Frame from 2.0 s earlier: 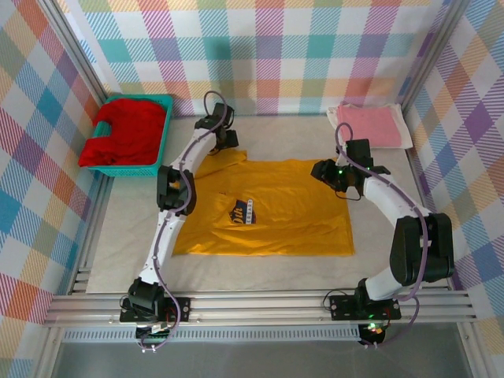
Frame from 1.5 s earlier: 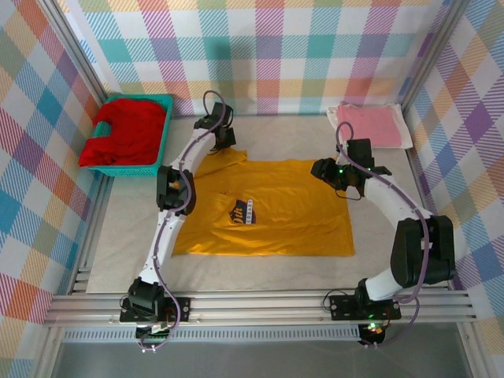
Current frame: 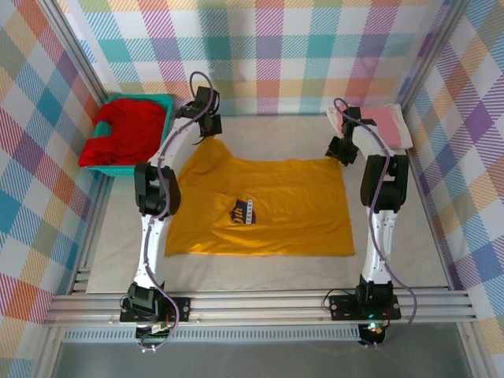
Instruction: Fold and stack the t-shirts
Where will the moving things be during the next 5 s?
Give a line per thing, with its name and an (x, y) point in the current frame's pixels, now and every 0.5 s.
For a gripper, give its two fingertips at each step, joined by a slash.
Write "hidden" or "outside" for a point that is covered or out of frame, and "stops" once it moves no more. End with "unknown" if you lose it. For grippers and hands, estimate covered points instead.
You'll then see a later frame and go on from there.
mustard yellow t-shirt: (259, 205) (257, 204) (257, 202) (257, 205) (257, 209) (257, 216) stops
robot's left gripper: (208, 129)/(208, 129) (198, 125)/(198, 125) (181, 129)/(181, 129) (177, 137)/(177, 137) (172, 157)/(173, 157) (168, 180)/(168, 180) (166, 183)/(166, 183) (164, 207)/(173, 204) (174, 188)/(188, 185) (188, 192)/(201, 190) (190, 190)/(203, 188)
robot's right gripper: (330, 158)/(338, 162) (333, 160)/(333, 160) (338, 152)/(338, 152) (339, 154)/(339, 154) (339, 160)/(339, 160) (341, 181)/(341, 181) (342, 179)/(342, 179) (342, 197)/(344, 198) (337, 187)/(345, 192) stops

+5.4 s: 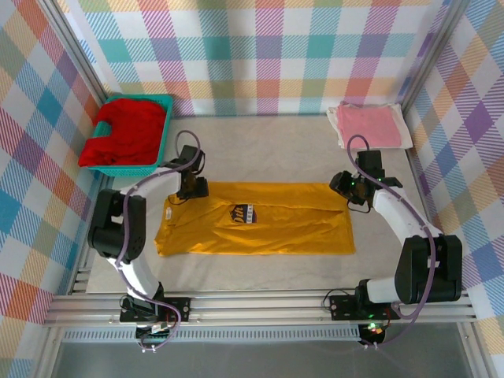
robot's left gripper: (190, 193)/(202, 192) (196, 197)/(196, 197) (186, 205)/(198, 203) (195, 196)/(199, 196) (187, 198)/(192, 197) (190, 205)/(194, 204) (190, 203)/(190, 203) (195, 216)/(195, 216) (199, 225)/(204, 225) (188, 199)/(194, 198) (191, 204)/(195, 202)
robot's right gripper: (334, 185)/(344, 191) (333, 184)/(343, 191) (332, 185)/(343, 191) (332, 185)/(343, 192) (332, 185)/(343, 192) (332, 185)/(343, 192) (332, 185)/(343, 192) (331, 186)/(343, 193) (331, 187)/(343, 194) (323, 184)/(324, 184) (318, 198)/(318, 198)

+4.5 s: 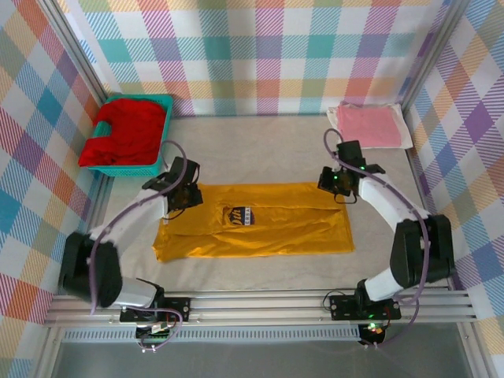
mustard yellow t-shirt: (254, 220) (253, 216) (261, 203) (261, 203) (261, 203) (262, 200) (263, 192) (263, 188) stops
robot's left gripper: (188, 199)/(194, 198) (191, 203)/(195, 202) (214, 161)/(217, 160) (232, 146)/(236, 146) (201, 147)/(204, 146) (214, 149)/(215, 148) (237, 131)/(237, 130) (234, 120)/(239, 118) (221, 195)/(231, 191) (227, 254)/(239, 250) (233, 259)/(243, 255)
robot's right gripper: (323, 184)/(323, 184) (318, 198)/(318, 198) (318, 217)/(318, 217) (300, 235)/(300, 235) (291, 203)/(291, 203) (292, 199)/(292, 199) (301, 195)/(301, 195) (299, 192)/(301, 193) (310, 217)/(318, 223) (306, 224)/(314, 230) (305, 223)/(313, 229)

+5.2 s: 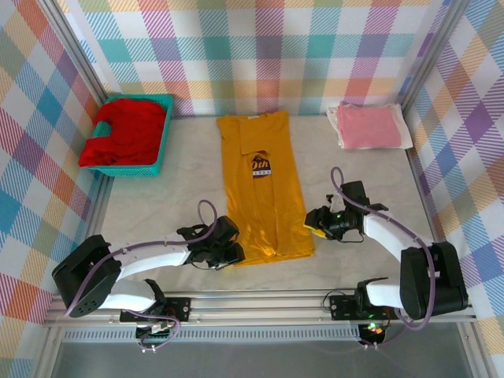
mustard yellow t-shirt: (263, 188) (263, 188) (263, 188) (262, 189) (262, 189) (260, 190) (259, 195) (258, 195) (257, 185) (257, 175) (257, 169)
robot's left gripper: (231, 262)/(241, 258) (231, 260)/(239, 257) (235, 257)/(236, 257) (232, 257)/(233, 257) (231, 257)/(231, 257) (228, 257)/(228, 257) (219, 259)/(220, 259) (218, 261)/(218, 261) (211, 226)/(212, 226) (222, 182)/(223, 182) (219, 156)/(231, 153)
robot's right gripper: (305, 224)/(313, 230) (305, 231)/(313, 237) (309, 236)/(318, 242) (302, 244)/(310, 249) (304, 245)/(313, 250) (303, 249)/(304, 249) (299, 256)/(299, 256) (299, 262)/(299, 262) (291, 221)/(291, 221) (291, 185)/(291, 185) (288, 157)/(296, 163)

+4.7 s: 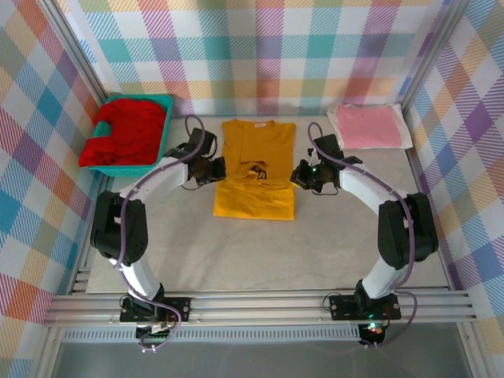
mustard yellow t-shirt: (257, 171) (257, 168) (257, 168) (261, 163) stops
robot's left gripper: (221, 175)/(221, 175) (213, 146)/(226, 143) (230, 188)/(233, 188) (240, 164)/(243, 164) (223, 144)/(227, 144) (208, 182)/(216, 180) (219, 195)/(227, 191) (222, 197)/(227, 195) (230, 198)/(230, 198) stops
robot's right gripper: (292, 180)/(292, 180) (292, 143)/(300, 149) (279, 184)/(279, 184) (274, 172)/(274, 172) (282, 155)/(282, 155) (290, 174)/(294, 176) (288, 191)/(291, 193) (289, 190)/(292, 192) (292, 192)/(297, 196) (299, 194)/(306, 200) (291, 197)/(295, 201)

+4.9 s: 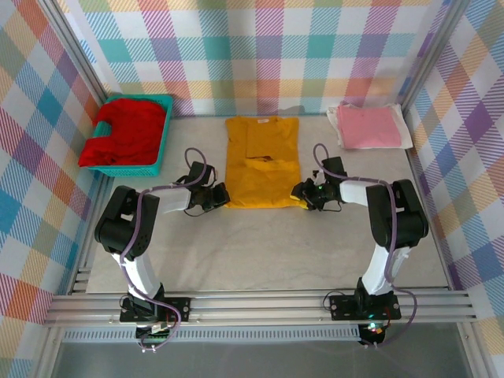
mustard yellow t-shirt: (263, 163) (264, 172) (264, 186) (266, 189) (266, 184) (266, 182) (264, 181) (264, 181) (259, 182) stops
robot's left gripper: (228, 200)/(228, 200) (224, 202)/(224, 202) (217, 220)/(217, 220) (224, 175)/(224, 175) (223, 160)/(232, 158) (240, 164)/(246, 163) (231, 180)/(238, 178) (241, 148)/(246, 147) (213, 152)/(223, 150) (228, 193)/(234, 192) (230, 189)/(235, 188)
robot's right gripper: (291, 196)/(296, 201) (296, 200)/(296, 200) (304, 223)/(304, 223) (305, 180)/(305, 180) (298, 158)/(305, 163) (286, 171)/(287, 172) (290, 185)/(295, 188) (291, 177)/(296, 181) (294, 174)/(303, 180) (289, 170)/(302, 176) (276, 177)/(283, 180)

